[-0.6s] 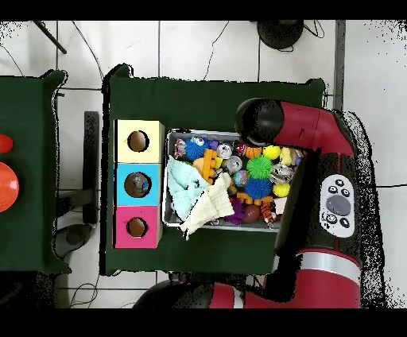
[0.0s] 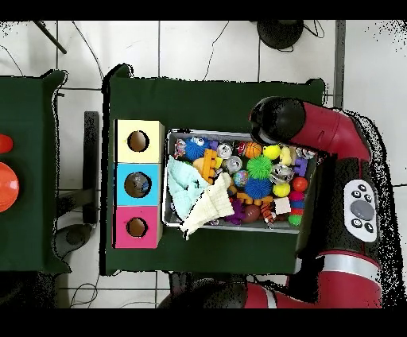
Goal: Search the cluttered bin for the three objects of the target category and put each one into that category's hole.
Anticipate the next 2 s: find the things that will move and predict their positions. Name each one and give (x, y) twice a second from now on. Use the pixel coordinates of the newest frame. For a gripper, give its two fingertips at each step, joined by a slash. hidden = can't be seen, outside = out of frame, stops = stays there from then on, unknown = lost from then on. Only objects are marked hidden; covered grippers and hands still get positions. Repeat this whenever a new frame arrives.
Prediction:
robot gripper: (258, 130)/(256, 144) (248, 138)/(244, 151) (232, 141)/(227, 154) (221, 140)/(217, 154) (214, 140)/(210, 153)

